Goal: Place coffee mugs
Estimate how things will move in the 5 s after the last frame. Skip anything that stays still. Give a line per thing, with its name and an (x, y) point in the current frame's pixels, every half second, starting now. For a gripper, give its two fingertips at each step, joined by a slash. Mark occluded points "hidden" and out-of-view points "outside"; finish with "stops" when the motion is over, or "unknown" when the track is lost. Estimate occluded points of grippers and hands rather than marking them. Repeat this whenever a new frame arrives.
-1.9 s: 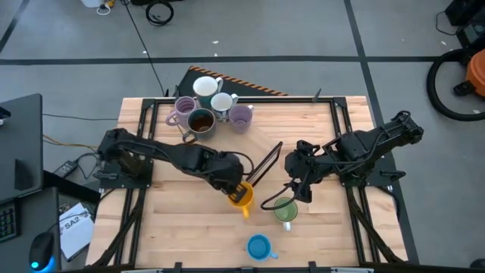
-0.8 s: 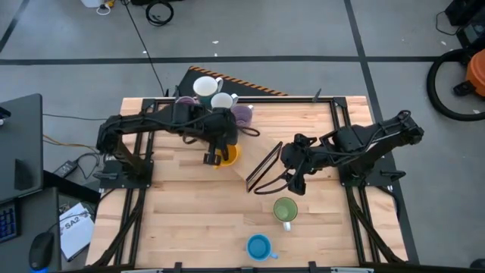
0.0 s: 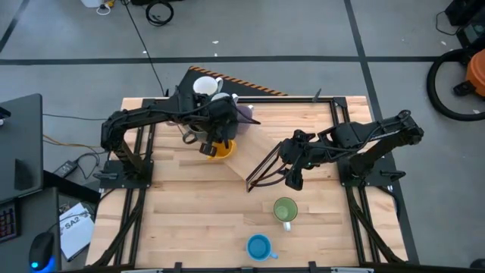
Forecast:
robot's left gripper: (228, 134)/(227, 138) (228, 127)/(227, 132) (235, 118)/(235, 123) (241, 147)/(242, 153) (238, 148)/(238, 153) (247, 149)/(247, 155) (247, 175)/(247, 179) (245, 178)/(245, 181) (229, 173)/(228, 175) (210, 166)/(210, 168) (191, 152)/(191, 154)
robot's right gripper: (277, 172)/(281, 156) (277, 172)/(280, 155) (277, 169)/(280, 152) (285, 167)/(288, 151) (287, 163)/(291, 147) (289, 170)/(291, 153) (294, 184)/(295, 166) (285, 200)/(288, 185) (276, 201)/(279, 187) (275, 209)/(283, 199) (268, 216)/(279, 208)

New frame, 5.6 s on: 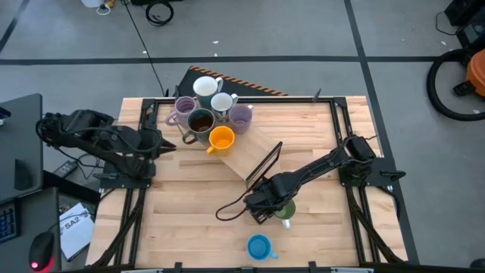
green mug with white handle: (284, 209) (283, 202) hidden hidden hidden (266, 130) (263, 138) (265, 137) (265, 136) (264, 134) (263, 133)
robot's left gripper: (177, 147)/(177, 150) (173, 149)/(173, 151) (175, 142)/(175, 145) (176, 135)/(176, 137) stops
robot's right gripper: (270, 212)/(275, 208) (278, 211)/(278, 210) (295, 188)/(295, 186) (298, 158)/(298, 157) (296, 138)/(296, 137) (274, 141)/(274, 140) (270, 149)/(269, 148) (273, 148)/(272, 146) (272, 148)/(270, 145) (271, 144)/(269, 138) (268, 143)/(266, 135)

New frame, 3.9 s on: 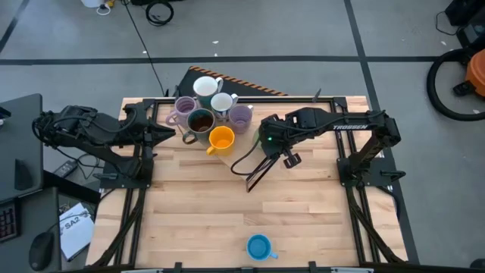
robot's left gripper: (176, 131)/(176, 133) (176, 131)/(176, 133) (176, 132)/(176, 133) (176, 132)/(176, 133) (194, 156)/(194, 158) (212, 216)/(211, 218) (244, 226)/(248, 230) (246, 231)/(252, 233) (246, 239)/(253, 242) (246, 245)/(255, 248) (247, 246)/(256, 249)
robot's right gripper: (273, 148)/(272, 146) (271, 146)/(268, 139) (268, 142)/(267, 135) (266, 141)/(264, 131) (263, 144)/(263, 131) (279, 163)/(284, 152) (291, 188)/(293, 175) (302, 200)/(302, 186) stops

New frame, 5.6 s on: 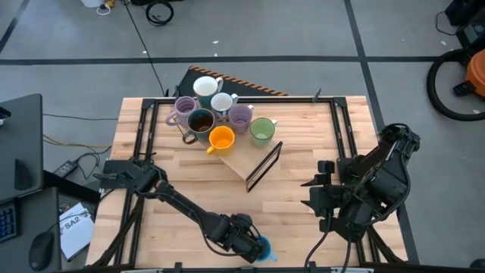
blue mug: (260, 249) (260, 240) (254, 214) (247, 188) (241, 167) (238, 160) (237, 161) (239, 161) (242, 160) stops
robot's left gripper: (247, 245)/(252, 247) (251, 236)/(251, 236) (246, 215)/(246, 216) (241, 180)/(241, 181) (241, 153)/(240, 155) (241, 147)/(240, 149) (241, 150)/(240, 151) (242, 151)/(241, 153) (245, 151)/(244, 153) (248, 149)/(247, 151) (252, 145)/(249, 150)
robot's right gripper: (302, 201)/(302, 187) (302, 201)/(302, 187) (302, 202)/(302, 188) (298, 194)/(300, 180) (289, 179)/(293, 166) (281, 169)/(287, 158) (278, 166)/(284, 155) stops

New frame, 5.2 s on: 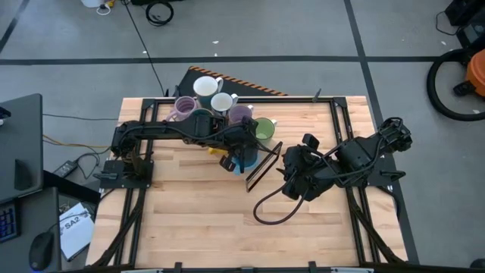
robot's left gripper: (253, 144)/(250, 149) (254, 140)/(251, 145) (256, 148)/(254, 154) (244, 177)/(244, 179) (255, 182)/(255, 183) (250, 181)/(249, 182) (242, 170)/(242, 170) (224, 166)/(224, 166) (202, 153)/(202, 153) (185, 145)/(185, 145) (181, 147)/(181, 147)
robot's right gripper: (277, 169)/(282, 157) (277, 170)/(282, 158) (278, 173)/(283, 162) (289, 166)/(292, 156) (302, 156)/(304, 146) (310, 161)/(310, 153) (316, 162)/(313, 157) (328, 149)/(326, 147) (332, 141)/(331, 140) (325, 146)/(324, 145) (316, 152)/(316, 151)

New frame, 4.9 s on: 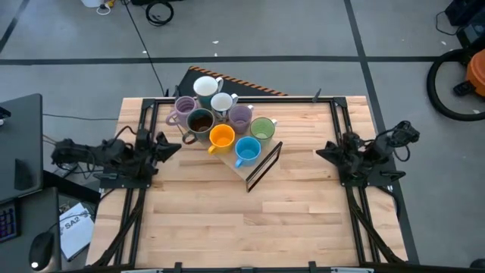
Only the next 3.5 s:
robot's right gripper: (317, 151)/(317, 151) (311, 154)/(311, 154) (306, 162)/(306, 161) stops

